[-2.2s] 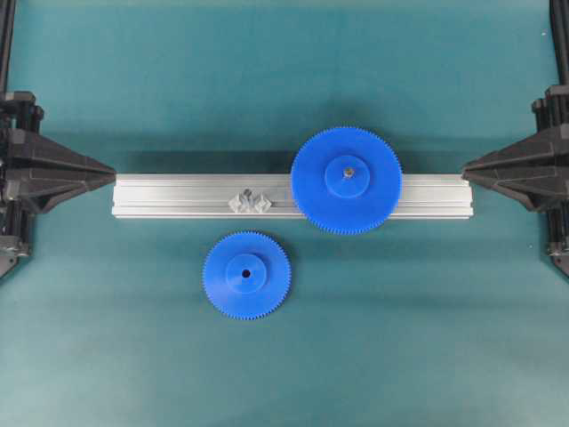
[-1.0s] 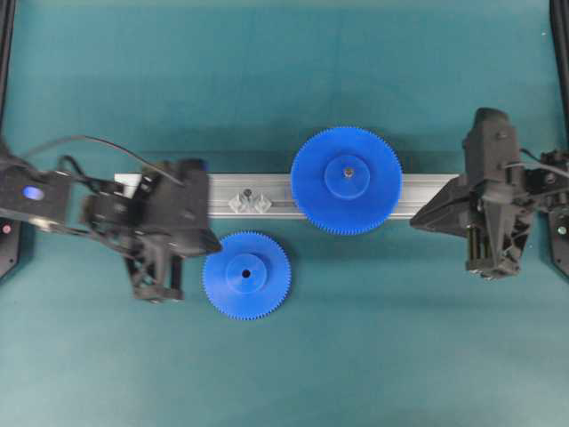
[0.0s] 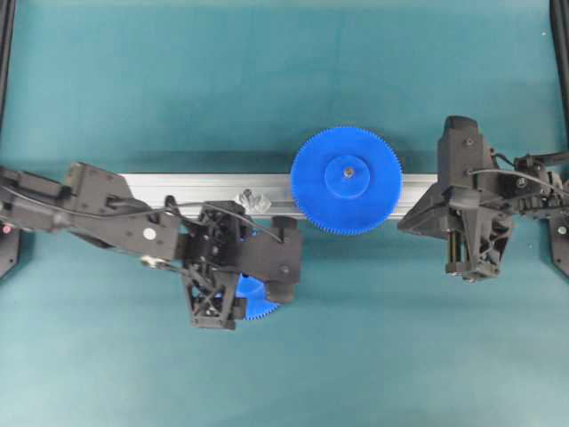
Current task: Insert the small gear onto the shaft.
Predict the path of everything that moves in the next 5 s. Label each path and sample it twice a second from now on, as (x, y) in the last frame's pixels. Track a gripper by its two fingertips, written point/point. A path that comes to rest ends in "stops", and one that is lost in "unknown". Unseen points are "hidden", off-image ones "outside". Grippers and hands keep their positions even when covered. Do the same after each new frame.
small blue gear: (246, 275) (246, 275) (246, 275) (246, 275) (246, 275) (246, 276) (246, 260) (246, 233) (246, 209) (247, 197) (245, 197)
robot's left gripper: (259, 251)/(254, 309) (263, 252)/(258, 309) (255, 248)/(251, 304) (250, 247)/(246, 303) (245, 251)/(241, 307) (247, 257)/(245, 301) (258, 256)/(255, 302) (250, 241)/(243, 291) (247, 176)/(243, 227) (251, 168)/(249, 216) (249, 171)/(247, 218)
robot's right gripper: (398, 227)/(398, 225) (408, 229)/(408, 226) (417, 230)/(417, 228) (418, 232)/(418, 229) stops

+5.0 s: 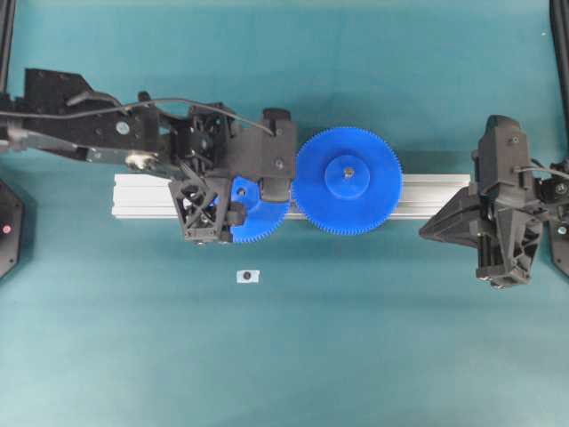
robot's left gripper: (249, 171)/(247, 218) (251, 172)/(250, 218) (254, 168)/(254, 214) (242, 169)/(242, 214) (238, 170)/(238, 216) (237, 170)/(237, 216) (243, 174)/(243, 218) (253, 161)/(253, 214) (247, 153)/(250, 208) (234, 144)/(236, 203) (179, 144)/(179, 207)
robot's right gripper: (420, 234)/(420, 231) (420, 234)/(420, 231) (420, 234)/(420, 231) (422, 234)/(422, 231) (420, 233)/(420, 231) (419, 234)/(419, 231) (421, 233)/(421, 230) (425, 232)/(425, 229) (427, 231)/(427, 229) (428, 231)/(428, 228) (451, 227)/(450, 224)

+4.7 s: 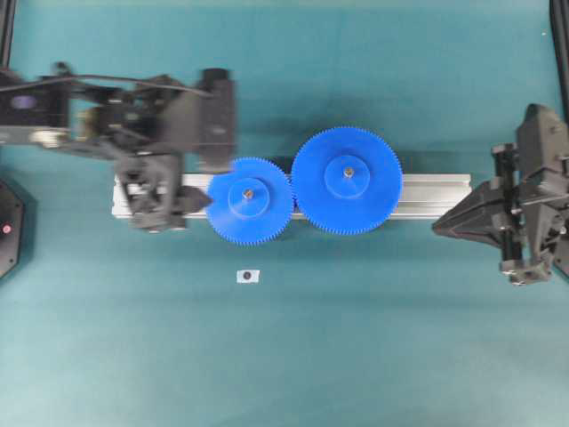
robot's left gripper: (214, 144)/(215, 205) (163, 145)/(162, 209) (162, 145)/(161, 210) (163, 145)/(162, 210) (163, 145)/(162, 210) (163, 146)/(161, 211) (162, 146)/(161, 211) (163, 146)/(162, 211) (162, 149)/(161, 214) (162, 152)/(161, 217) (166, 157)/(164, 221)
robot's right gripper: (434, 229)/(434, 227) (463, 224)/(462, 221) (473, 221)/(472, 219) (472, 219)/(472, 217) stops

